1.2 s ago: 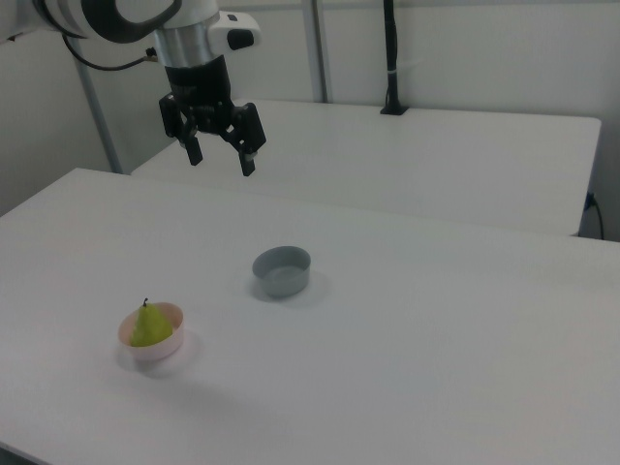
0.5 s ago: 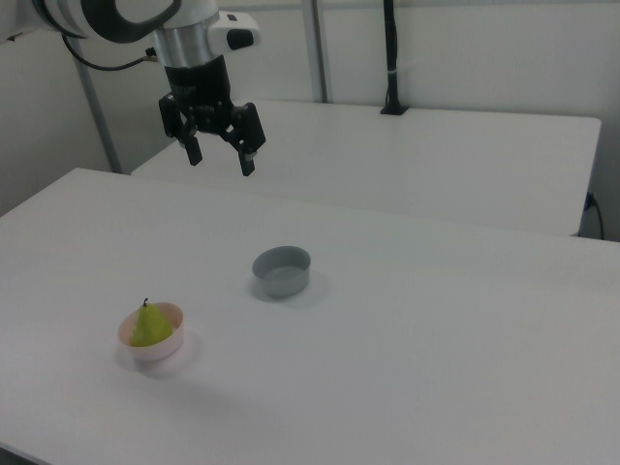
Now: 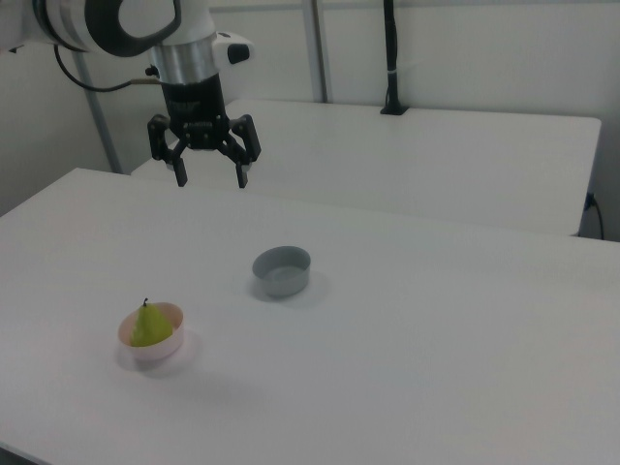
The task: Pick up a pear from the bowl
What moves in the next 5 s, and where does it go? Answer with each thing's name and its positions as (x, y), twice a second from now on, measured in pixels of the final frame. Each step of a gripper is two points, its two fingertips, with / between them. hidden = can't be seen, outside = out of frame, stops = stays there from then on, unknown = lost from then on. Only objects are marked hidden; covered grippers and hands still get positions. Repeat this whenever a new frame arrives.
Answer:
green pear: (151, 328) (151, 328) (151, 328) (151, 328) (151, 328) (151, 328) (152, 320) (162, 287) (176, 245) (194, 207) (261, 236)
gripper: (243, 186)/(188, 185) (215, 222)/(159, 227) (176, 259)/(123, 261) (165, 297)/(116, 299) (170, 314)/(124, 316) (163, 327)/(136, 328) (164, 322)/(137, 323) (163, 276)/(135, 275) (180, 220)/(151, 219) (206, 201)/(177, 200) (268, 204)/(235, 205)

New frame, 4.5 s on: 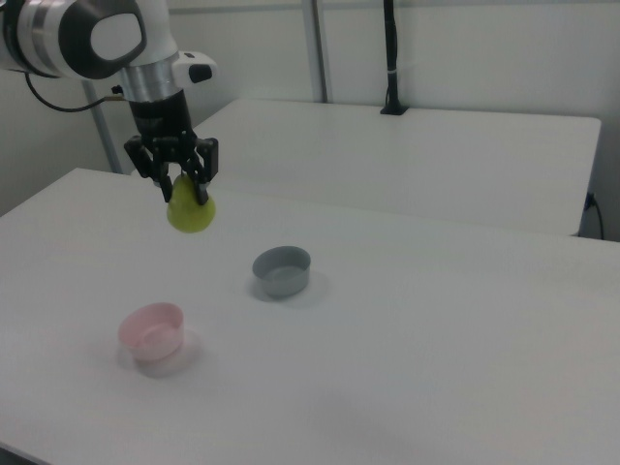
green pear: (190, 205) (258, 234) (325, 263) (382, 292) (391, 321) (393, 329) stops
gripper: (204, 202)/(174, 201) (264, 203)/(231, 203) (343, 237)/(309, 239) (403, 292)/(371, 293) (410, 323)/(379, 319) (409, 331)/(379, 326) (411, 332)/(379, 327) (423, 323)/(370, 316) (405, 291)/(351, 283) (342, 246)/(289, 229) (259, 197)/(213, 178)

